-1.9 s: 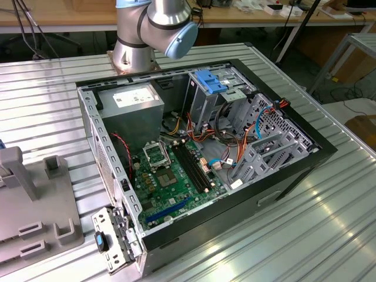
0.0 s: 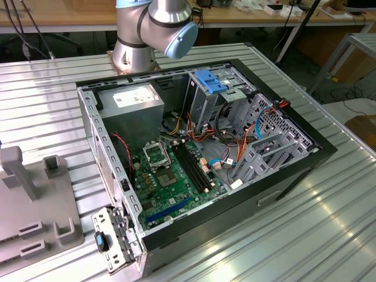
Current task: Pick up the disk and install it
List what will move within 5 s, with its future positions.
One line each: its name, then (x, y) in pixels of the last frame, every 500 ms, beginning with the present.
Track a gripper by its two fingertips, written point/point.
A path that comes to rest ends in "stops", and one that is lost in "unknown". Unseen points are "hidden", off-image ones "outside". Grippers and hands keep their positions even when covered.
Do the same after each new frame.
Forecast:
hard disk in blue caddy: hidden hidden hidden hidden hidden hidden hidden hidden (3, 47) (16, 45) (30, 44)

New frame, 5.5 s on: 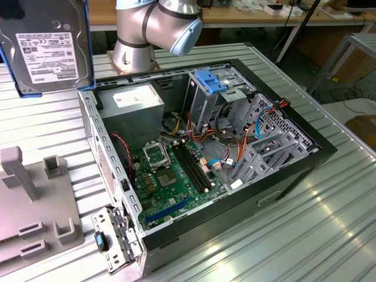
hard disk in blue caddy: (47, 44) (76, 43) (100, 42) (118, 41) (135, 39) (153, 38) (170, 37) (177, 37) (181, 36) stops
gripper: (10, 10)/(11, 20) (41, 10)/(44, 19) (75, 10)/(80, 19) (98, 10)/(104, 19) (117, 10)/(123, 19) (133, 10)/(139, 18) (149, 10)/(156, 19) (159, 11)/(166, 19) stops

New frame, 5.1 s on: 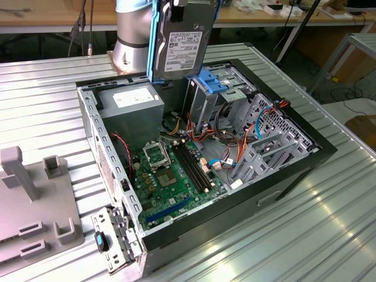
hard disk in blue caddy: (183, 38) (186, 41) (187, 43) (189, 44) (190, 46) (191, 47) stops
gripper: (162, 12)/(169, 20) (164, 15)/(171, 23) (165, 16)/(173, 25) (167, 18)/(175, 27) (168, 20)/(176, 29) (169, 21)/(177, 29) stops

